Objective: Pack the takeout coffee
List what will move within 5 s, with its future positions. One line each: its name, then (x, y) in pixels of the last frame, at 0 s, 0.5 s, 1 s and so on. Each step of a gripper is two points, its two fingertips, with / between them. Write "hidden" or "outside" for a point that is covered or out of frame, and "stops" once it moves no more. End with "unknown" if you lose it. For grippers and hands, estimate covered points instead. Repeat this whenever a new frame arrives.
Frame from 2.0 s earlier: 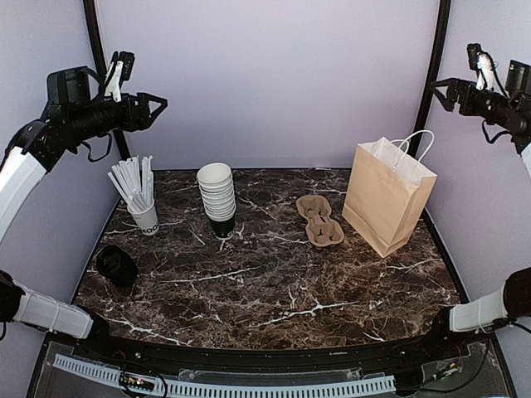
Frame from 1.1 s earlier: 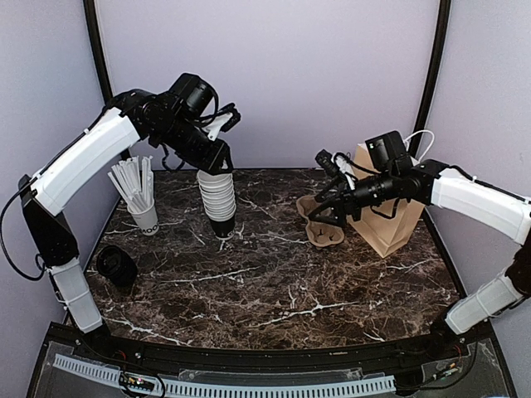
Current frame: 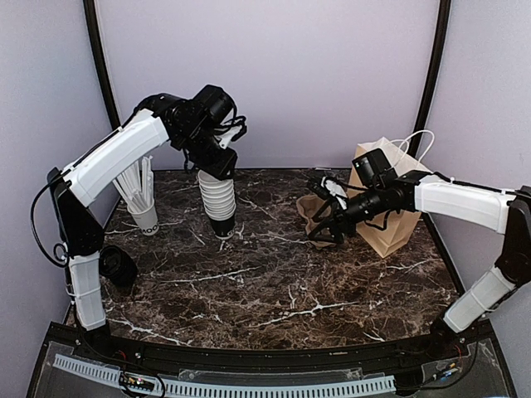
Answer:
white paper cup: (217, 186) (217, 186) (217, 186) (217, 186) (218, 183) (222, 176) (227, 175) (232, 174) (235, 169) (224, 140) (265, 207)
stack of paper cups: (219, 203) (219, 203) (219, 203) (219, 203) (222, 202) (229, 194) (236, 194) (242, 196) stops
robot's left gripper: (219, 170)/(231, 177) (216, 169)/(230, 174) (221, 174)/(232, 179) (226, 177)/(229, 178) (230, 173)/(231, 173) (228, 161)/(229, 162) (234, 160)/(235, 160) (239, 161)/(240, 162) (243, 159)/(244, 159) (228, 127)/(229, 127) (268, 194)/(269, 195)
robot's right gripper: (310, 238)/(314, 220) (307, 238)/(311, 223) (307, 238)/(311, 223) (307, 238)/(311, 223) (301, 221)/(307, 205) (263, 170)/(277, 165) (246, 160)/(258, 165) (244, 160)/(256, 170) (252, 173)/(268, 183) (266, 149)/(278, 159) (307, 149)/(316, 146)

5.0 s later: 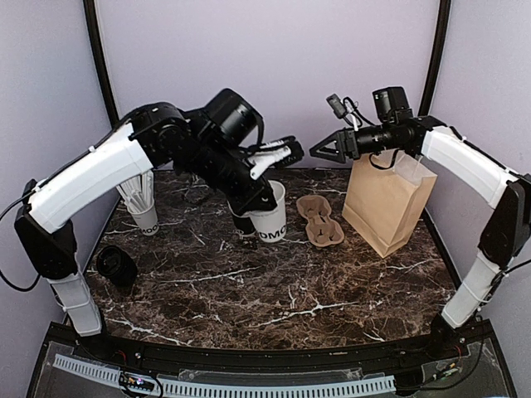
white paper cup: (268, 213) (277, 258) (282, 283) (286, 299) (286, 299) (286, 299) (286, 299) (286, 299) (285, 299) (282, 299) (277, 297)
stack of paper cups: (243, 200) (243, 200) (243, 200) (243, 200) (243, 200) (244, 198) (227, 188) (209, 178) stops
robot's left gripper: (270, 203)/(271, 203) (286, 262)/(287, 263) (285, 244)/(295, 263) (229, 169)/(250, 175) (216, 167)/(231, 167) (227, 174)/(228, 174) (214, 164)/(215, 164) (194, 154)/(195, 154) (193, 152)/(206, 148) (203, 151)/(219, 151) (188, 153)/(205, 152)
robot's right gripper: (312, 152)/(320, 148) (345, 191)/(351, 177) (346, 193)/(353, 179) (335, 216)/(340, 195) (324, 264)/(325, 236) (322, 263)/(324, 235) (320, 263)/(323, 236) (301, 289)/(300, 260) (301, 312)/(296, 281) (296, 304)/(295, 279) (297, 301)/(296, 279)

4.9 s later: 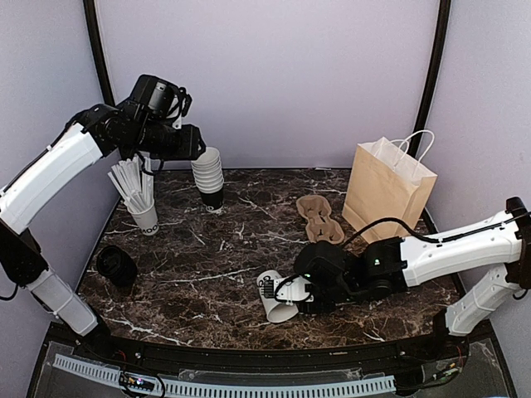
white paper cup: (277, 297) (272, 298) (269, 293) (261, 286) (284, 281) (317, 291) (336, 291) (331, 289) (331, 289) (332, 290) (327, 286)
robot's left gripper: (188, 150)/(205, 149) (195, 179)/(211, 181) (195, 170)/(211, 172) (195, 182)/(211, 185) (189, 197)/(204, 202) (191, 212)/(205, 218) (192, 213)/(206, 219) (195, 219)/(209, 225) (249, 221)/(262, 228) (315, 262)/(326, 269) (318, 274)/(319, 275)
robot's right gripper: (297, 300)/(296, 277) (295, 309)/(295, 289) (288, 289)/(289, 282) (280, 272)/(280, 272) (297, 262)/(297, 261) (323, 272)/(323, 271) (336, 269)/(336, 268) (331, 268)/(327, 256) (359, 197)/(362, 179) (357, 186)/(364, 171) (355, 185)/(362, 170)

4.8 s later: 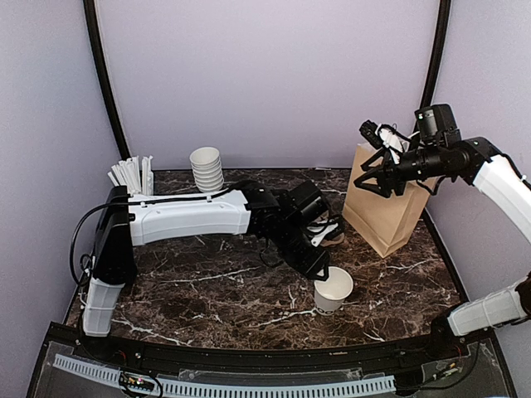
white paper cup: (333, 290) (320, 281) (261, 248) (249, 244) (252, 245) stops
robot's left gripper: (317, 273)/(325, 278) (315, 266)/(316, 266) (243, 235)/(244, 235) (235, 227)/(236, 227) (238, 231)/(239, 231) (240, 232)/(243, 233) (222, 219)/(235, 224) (148, 248)/(170, 252) (113, 254)/(129, 251) (119, 257)/(126, 256) (121, 258)/(126, 257)
robot's right gripper: (356, 183)/(363, 168) (355, 186)/(362, 171) (355, 188)/(362, 172) (354, 189)/(361, 173) (353, 191)/(360, 176) (353, 193)/(359, 178) (353, 194)/(359, 179) (350, 197)/(355, 183) stops

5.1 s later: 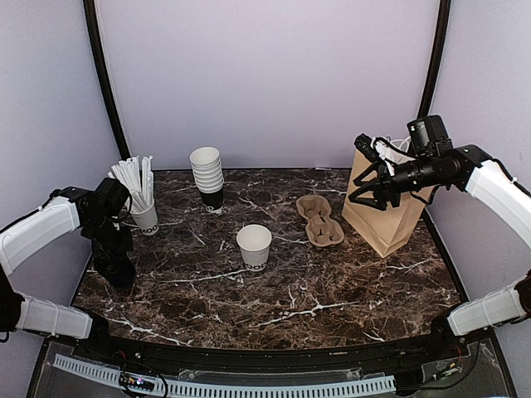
black cup lid: (109, 262) (105, 251) (150, 231) (196, 199) (224, 176) (229, 172) (230, 172) (231, 174) (231, 178) (258, 183) (286, 193)
robot's left gripper: (122, 258)/(125, 257) (117, 244)/(118, 244) (153, 229)/(154, 229) (205, 189)/(205, 189) (223, 175)/(223, 175) (224, 173)/(224, 173) (225, 173)/(224, 173) (226, 174)/(226, 174) (228, 180)/(224, 181) (206, 199)/(217, 198) (213, 243)/(228, 246)
robot's right gripper: (351, 198)/(356, 183) (350, 198)/(355, 184) (348, 200)/(353, 186) (307, 202)/(310, 184) (251, 175)/(255, 164) (239, 161)/(237, 165) (237, 166)/(234, 171) (235, 168)/(231, 173) (233, 171)/(231, 175) (261, 181)/(267, 174) (288, 201)/(296, 185)

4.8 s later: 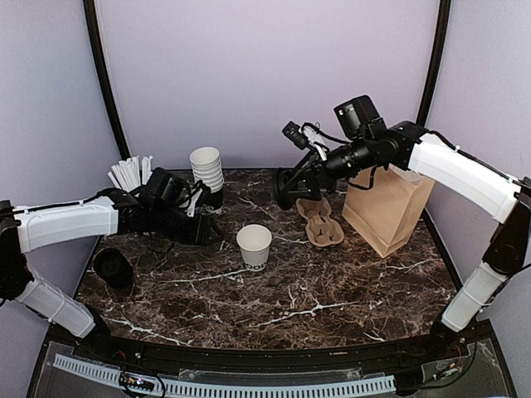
white paper cup: (254, 247) (254, 247) (261, 248) (281, 255) (300, 267) (307, 273) stops
black cup lid: (284, 189) (290, 201) (296, 206) (302, 210) (308, 229) (311, 246) (311, 252) (311, 258) stops
robot's left gripper: (209, 237)/(223, 238) (211, 251)/(227, 254) (231, 250)/(245, 249) (261, 252)/(274, 253) (280, 264)/(292, 268) (285, 268)/(296, 271) (286, 269)/(297, 272) (286, 270)/(297, 272) (287, 270)/(298, 272) (265, 281)/(277, 285) (276, 285)/(289, 303)
robot's right gripper: (283, 193)/(290, 178) (292, 210)/(300, 194) (295, 212)/(304, 194) (300, 215)/(308, 197) (306, 237)/(311, 217) (309, 253)/(312, 232) (310, 263)/(312, 240) (311, 270)/(312, 246) (310, 269)/(311, 242) (338, 264)/(332, 228) (323, 269)/(317, 233)

